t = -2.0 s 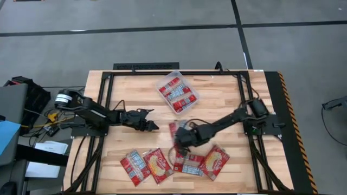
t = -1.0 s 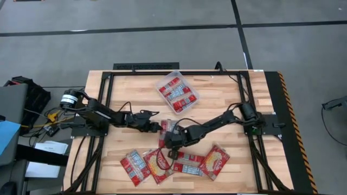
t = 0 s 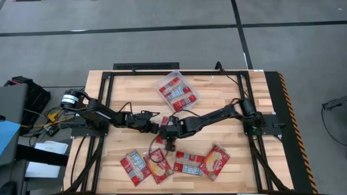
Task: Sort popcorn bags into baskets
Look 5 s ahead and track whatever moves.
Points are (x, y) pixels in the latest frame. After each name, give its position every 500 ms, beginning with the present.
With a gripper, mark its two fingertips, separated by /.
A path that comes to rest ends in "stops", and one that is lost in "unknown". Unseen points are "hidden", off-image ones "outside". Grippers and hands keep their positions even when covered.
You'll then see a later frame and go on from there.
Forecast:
red popcorn bag: (168, 132) (168, 132) (168, 132) (165, 131) (167, 131) (169, 131) (167, 129) (163, 127) (162, 114) (164, 95) (166, 80)
robot's left gripper: (161, 128)/(161, 128) (159, 130)/(161, 131) (155, 130)/(161, 132) (156, 130)/(161, 131) (158, 130)/(158, 130) (155, 130)/(159, 132) (155, 130)/(160, 132) (156, 129)/(159, 130) (157, 131)/(158, 131) (156, 98)/(156, 98) (164, 84)/(164, 84)
robot's right gripper: (165, 136)/(165, 136) (174, 138)/(174, 138) (171, 136)/(171, 136) (165, 134)/(165, 134) (167, 129)/(167, 129) (178, 133)/(178, 132) (169, 137)/(169, 137) (165, 130)/(166, 129) (179, 123)/(180, 122) (191, 115)/(192, 114) (195, 117)/(195, 117)

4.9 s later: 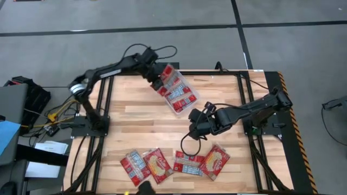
red popcorn bag: (165, 80) (167, 82) (169, 84) (171, 87) stops
red popcorn bag: (189, 164) (189, 164) (189, 164) (189, 164) (189, 164) (189, 164) (189, 164) (187, 162) (181, 152) (175, 141) (171, 135)
robot's left gripper: (163, 83)/(164, 83) (165, 83)/(165, 83) (167, 87)/(167, 87) (168, 91)/(168, 92) (168, 83)/(171, 88) (168, 80)/(169, 84) (164, 109)/(164, 109) (162, 125)/(162, 125) (155, 129)/(156, 132) (157, 122)/(161, 127) (162, 127)/(165, 131)
robot's right gripper: (194, 117)/(194, 117) (196, 117)/(197, 117) (197, 117)/(198, 116) (197, 117)/(198, 117) (197, 117)/(197, 117) (197, 118)/(198, 117) (207, 151)/(207, 151) (199, 166)/(199, 166) (192, 154)/(192, 154) (181, 141)/(181, 141) (182, 140)/(182, 140)

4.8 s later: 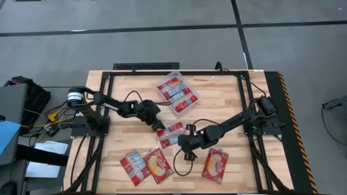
red popcorn bag: (171, 135) (170, 135) (169, 134) (170, 134) (169, 133) (168, 131) (168, 127) (168, 122) (173, 108) (181, 97) (182, 98)
robot's left gripper: (161, 125)/(165, 129) (161, 128)/(164, 132) (161, 130)/(164, 133) (163, 130)/(163, 130) (162, 129)/(164, 132) (161, 129)/(164, 132) (162, 130)/(162, 131) (163, 127)/(163, 127) (170, 98)/(170, 98) (179, 91)/(179, 91) (180, 94)/(182, 96)
robot's right gripper: (181, 143)/(181, 143) (179, 138)/(179, 138) (175, 128)/(175, 128) (175, 124)/(175, 124) (177, 142)/(177, 142) (169, 136)/(169, 136) (171, 136)/(171, 135) (193, 135)/(193, 135) (200, 131)/(200, 130) (202, 134)/(202, 133) (202, 134)/(203, 133)

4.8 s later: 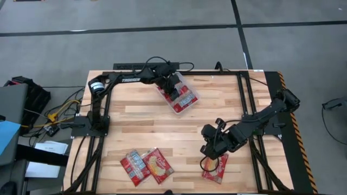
red and yellow popcorn bag: (215, 165) (215, 165) (215, 165) (212, 163) (196, 152) (181, 141) (181, 141) (177, 138) (177, 138) (175, 135) (168, 110)
robot's left gripper: (179, 95)/(180, 95) (179, 92)/(182, 96) (173, 95)/(174, 98) (170, 129)/(170, 133) (170, 136)/(172, 140) (170, 136)/(174, 141) (168, 139)/(174, 143) (168, 138)/(175, 142) (170, 140)/(173, 142) (170, 148)/(170, 148) (164, 107)/(164, 107)
robot's right gripper: (202, 134)/(202, 134) (203, 134)/(203, 133) (209, 146)/(210, 145) (219, 168)/(219, 168) (196, 153)/(196, 153) (184, 142)/(184, 142) (189, 152)/(189, 152) (182, 150)/(182, 150) (182, 147)/(182, 146) (194, 140)/(195, 140) (199, 136)/(200, 136)

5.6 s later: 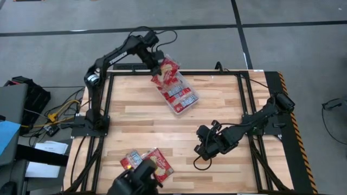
red and yellow popcorn bag: (165, 73) (168, 81) (170, 85) stops
red and yellow popcorn bag: (158, 166) (158, 166) (158, 166) (158, 166) (158, 166) (158, 166) (158, 166) (162, 150) (169, 139) stops
robot's left gripper: (162, 73)/(162, 74) (164, 81)/(164, 81) (165, 80)/(165, 84) (165, 76)/(167, 81) (158, 118)/(156, 124) (147, 144)/(148, 148) (143, 149)/(145, 153) (145, 143)/(148, 148) (151, 122)/(154, 128) (158, 120)/(160, 126) (164, 127)/(165, 131)
robot's right gripper: (198, 134)/(199, 134) (198, 134)/(198, 133) (198, 134)/(198, 133) (197, 135)/(198, 134) (193, 142)/(193, 142) (175, 158)/(175, 158) (164, 166)/(164, 166) (165, 146)/(165, 146) (168, 139)/(168, 139) (176, 147)/(176, 146) (177, 140)/(177, 139)

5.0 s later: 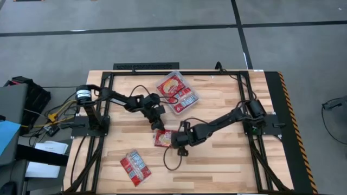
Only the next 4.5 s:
red and yellow popcorn bag: (169, 139) (169, 139) (169, 139) (169, 136) (169, 134) (169, 132) (170, 130) (173, 108) (177, 97) (180, 97)
robot's left gripper: (164, 127)/(165, 131) (163, 128)/(164, 133) (162, 132)/(163, 136) (162, 132)/(163, 137) (163, 133)/(164, 136) (164, 134)/(164, 134) (165, 130)/(165, 130) (168, 109)/(168, 109) (174, 92)/(174, 92) (176, 93)/(176, 94)
robot's right gripper: (177, 140)/(177, 139) (175, 136)/(175, 136) (178, 151)/(178, 150) (175, 139)/(175, 138) (172, 136)/(172, 136) (173, 133)/(173, 133) (189, 135)/(189, 134) (205, 128)/(205, 127) (208, 130)/(208, 130) (209, 131)/(209, 130)

